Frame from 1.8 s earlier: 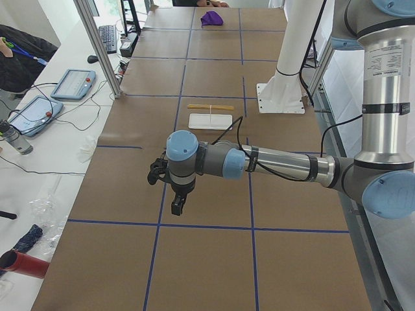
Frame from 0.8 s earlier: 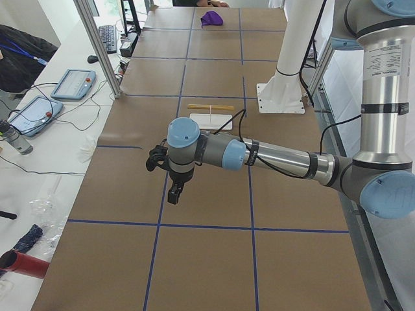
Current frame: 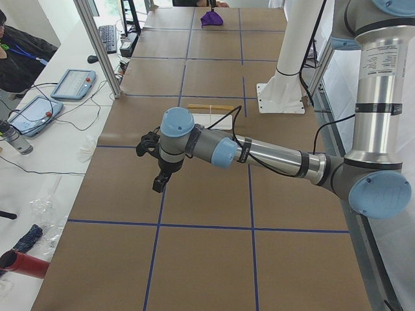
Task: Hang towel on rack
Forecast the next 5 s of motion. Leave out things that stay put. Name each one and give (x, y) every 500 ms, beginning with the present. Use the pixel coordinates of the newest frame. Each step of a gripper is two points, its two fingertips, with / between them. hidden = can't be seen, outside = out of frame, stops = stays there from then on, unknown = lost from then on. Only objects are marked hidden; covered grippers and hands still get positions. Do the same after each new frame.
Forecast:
purple towel: (211, 19) (211, 19) (211, 19) (207, 18) (197, 18) (190, 21) (187, 42) hidden hidden (196, 73) (197, 73)
robot's left gripper: (160, 190)/(173, 171) (160, 189)/(173, 170) (159, 188)/(172, 170) (157, 186)/(171, 168) (155, 183)/(170, 165) (153, 165)/(168, 148) (161, 132)/(170, 116) (177, 99)/(178, 82) (188, 84)/(182, 70) (191, 81)/(183, 68) (196, 82)/(188, 70)
robot's right gripper: (213, 13)/(208, 8) (216, 16)/(211, 11) (216, 15)/(214, 13) (207, 11)/(207, 11) (197, 4)/(197, 4) (189, 7)/(189, 7) (187, 29)/(187, 29) (189, 46)/(189, 46) (194, 55)/(194, 55) (199, 60)/(199, 60) (201, 59)/(201, 59)

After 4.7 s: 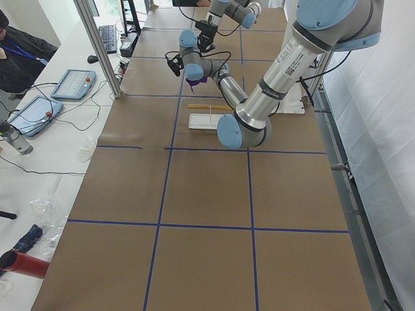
purple towel: (196, 73) (197, 73) (198, 73) (198, 74) (197, 73) (199, 85) (201, 96) (200, 102) (198, 106) stops
robot's left gripper: (193, 81)/(184, 69) (198, 82)/(189, 71) (197, 80)/(193, 74) (193, 78)/(193, 77) (191, 78)/(191, 78) (193, 78)/(193, 77) (197, 84)/(197, 84) (197, 98)/(197, 98) (196, 113)/(196, 113) (194, 121)/(194, 120) (194, 128)/(193, 117)
robot's right gripper: (200, 60)/(200, 60) (201, 58)/(201, 58) (202, 57)/(202, 57) (203, 56)/(203, 56) (205, 55)/(205, 55) (210, 57)/(203, 53) (208, 49)/(197, 43) (199, 41)/(190, 35) (193, 31)/(184, 25) (192, 26)/(183, 21) (193, 23)/(184, 18)

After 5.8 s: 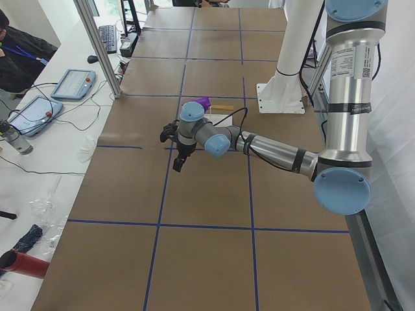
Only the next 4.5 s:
robot's left gripper: (178, 172)/(187, 157) (170, 207)/(182, 190) (180, 234)/(190, 213) (188, 239)/(195, 216) (182, 222)/(189, 200) (178, 216)/(186, 195) stops
robot's right gripper: (201, 9)/(196, 3) (211, 8)/(208, 2) (213, 5)/outside (211, 4)/outside (211, 4)/outside stops

